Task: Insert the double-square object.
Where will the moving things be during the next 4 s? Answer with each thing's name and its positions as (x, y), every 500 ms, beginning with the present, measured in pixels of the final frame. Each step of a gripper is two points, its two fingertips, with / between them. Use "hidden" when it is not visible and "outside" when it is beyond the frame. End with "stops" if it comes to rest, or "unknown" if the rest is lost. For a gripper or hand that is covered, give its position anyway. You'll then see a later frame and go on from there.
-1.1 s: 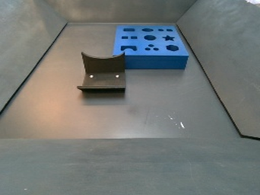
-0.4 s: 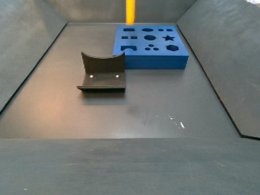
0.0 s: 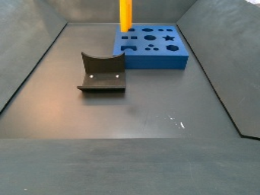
yellow double-square peg: (126, 7) (127, 10) (128, 10) (127, 10) (128, 11) (128, 13) (129, 17) (128, 23) (128, 28)
robot gripper: outside outside outside outside outside (128, 2)/(128, 0) (128, 7)/(128, 4) (128, 14)/(128, 11) (128, 20)/(128, 17)

